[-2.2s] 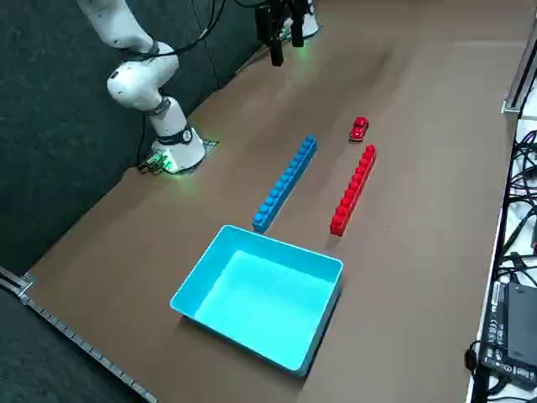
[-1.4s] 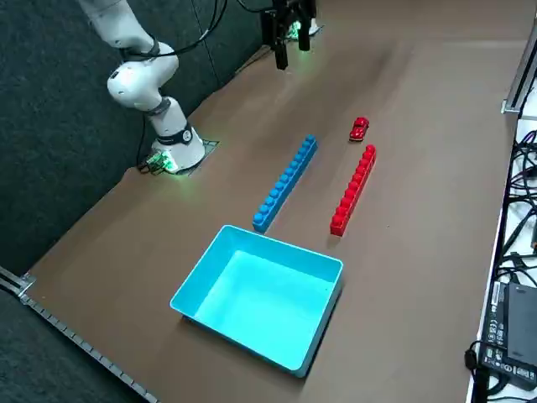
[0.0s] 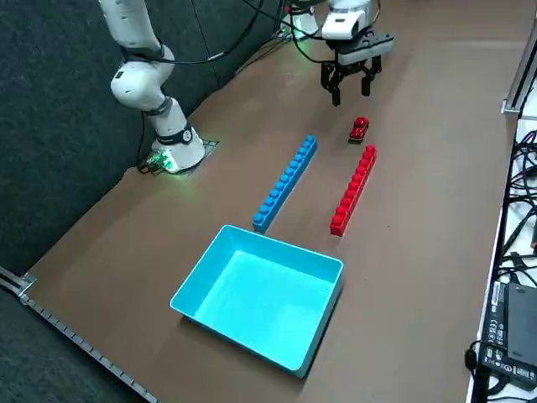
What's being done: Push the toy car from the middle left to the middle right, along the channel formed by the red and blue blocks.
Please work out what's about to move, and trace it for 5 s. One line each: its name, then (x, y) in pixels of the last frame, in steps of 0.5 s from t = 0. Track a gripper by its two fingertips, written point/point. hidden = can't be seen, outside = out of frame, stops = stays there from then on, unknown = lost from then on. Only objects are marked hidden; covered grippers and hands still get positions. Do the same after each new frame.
gripper: (335, 104)/(365, 95) (341, 119)/(371, 111) (345, 116)/(373, 111) (346, 121)/(371, 120) (348, 122)/(369, 123) (349, 125)/(369, 125) (352, 127)/(368, 127) stops

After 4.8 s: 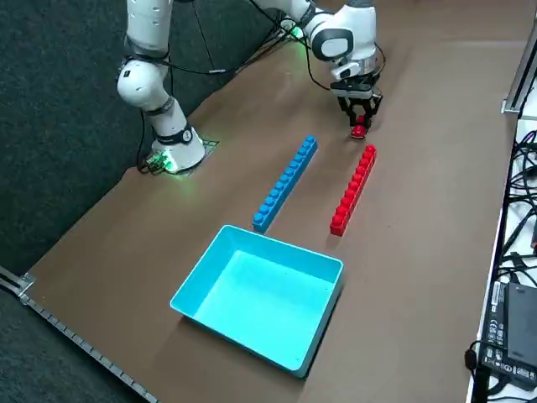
red toy car: (360, 127) (362, 124) (364, 120) (367, 116) (368, 113) (370, 110) (356, 136) (339, 167) (316, 209) (300, 237) (300, 237)
gripper: (354, 126)/(365, 127) (357, 123)/(368, 124) (360, 119)/(370, 120) (362, 115)/(373, 116) (365, 111)/(375, 112) (366, 109)/(377, 110) (360, 104)/(384, 107) (366, 94)/(392, 97) (369, 93)/(395, 96) (365, 93)/(394, 95) (357, 92)/(390, 89)

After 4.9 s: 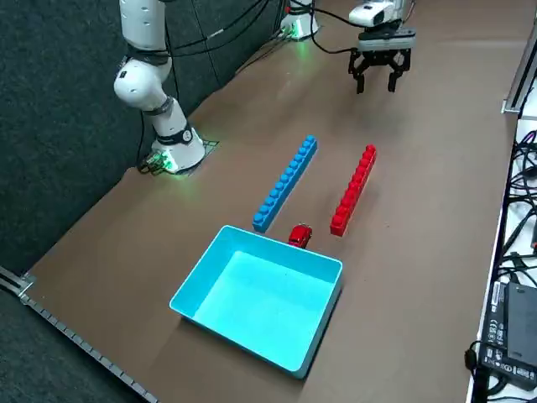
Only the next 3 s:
gripper: (359, 92)/(391, 91) (350, 87)/(383, 80) (339, 79)/(366, 68) (325, 65)/(346, 52) (315, 61)/(332, 46) (304, 60)/(320, 43) (290, 54)/(307, 37)

